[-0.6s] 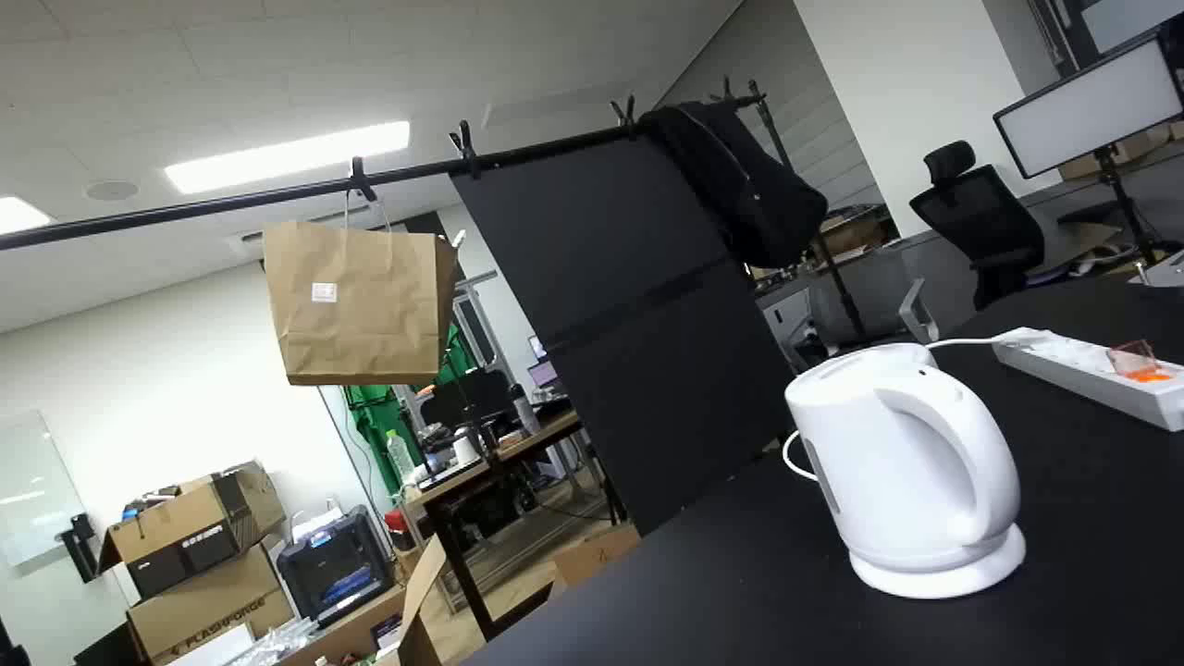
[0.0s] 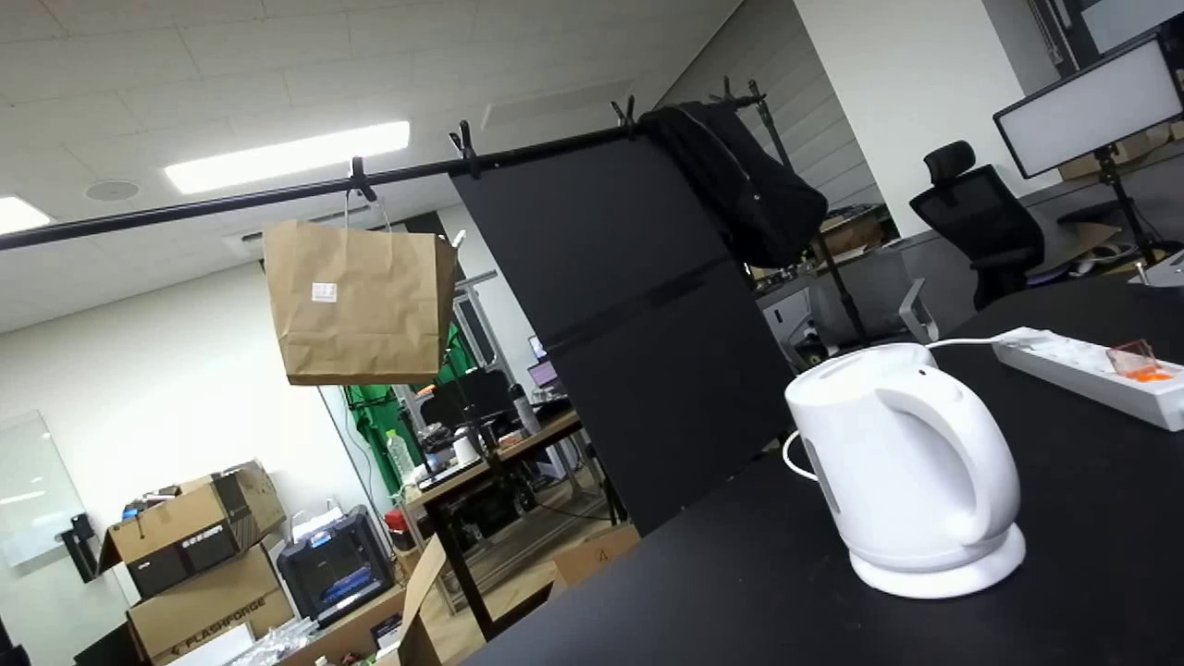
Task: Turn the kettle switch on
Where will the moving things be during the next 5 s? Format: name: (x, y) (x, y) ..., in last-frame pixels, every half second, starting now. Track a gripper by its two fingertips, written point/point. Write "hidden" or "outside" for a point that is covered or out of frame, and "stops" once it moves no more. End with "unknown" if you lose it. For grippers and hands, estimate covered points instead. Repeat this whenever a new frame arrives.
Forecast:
gripper: outside outside (988, 20)/(904, 56) (969, 86)/(892, 128) (966, 92)/(890, 134) (953, 185)/(900, 216) (931, 273)/(917, 280) (920, 317)/(919, 317) (928, 342)/(927, 343) (926, 362)/(925, 363) (932, 369)/(931, 369)

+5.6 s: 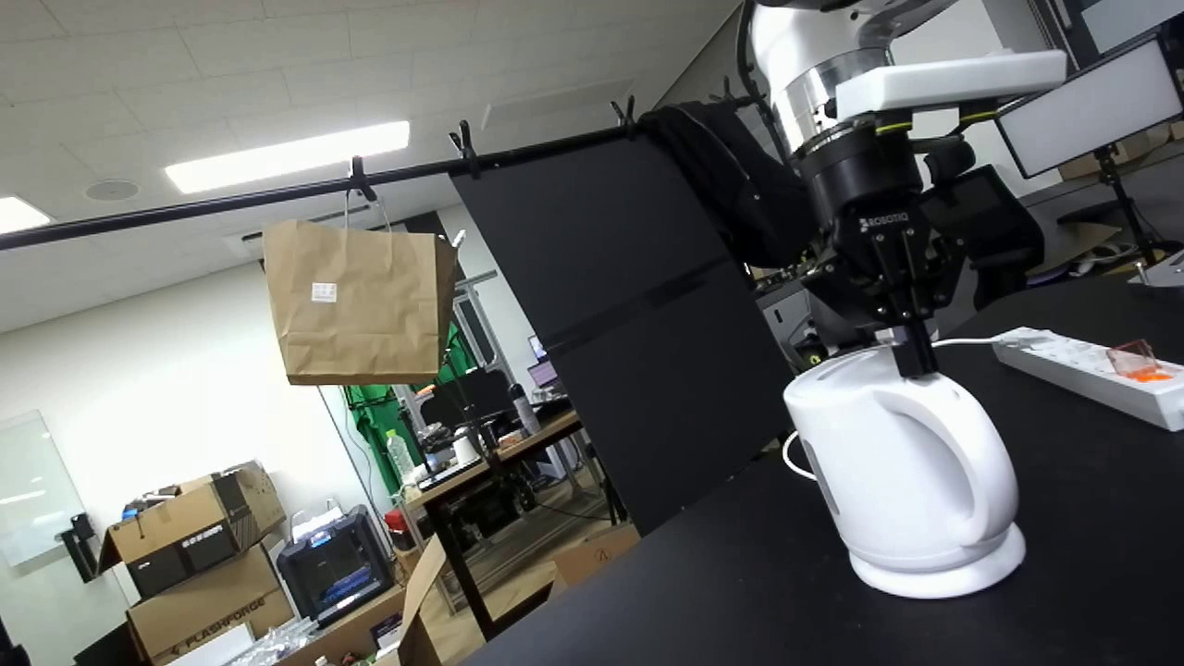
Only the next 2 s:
gripper: (922, 374)/(921, 374) (899, 374)/(898, 374) (842, 318)/(840, 319) (854, 259)/(807, 266) (876, 223)/(795, 239)

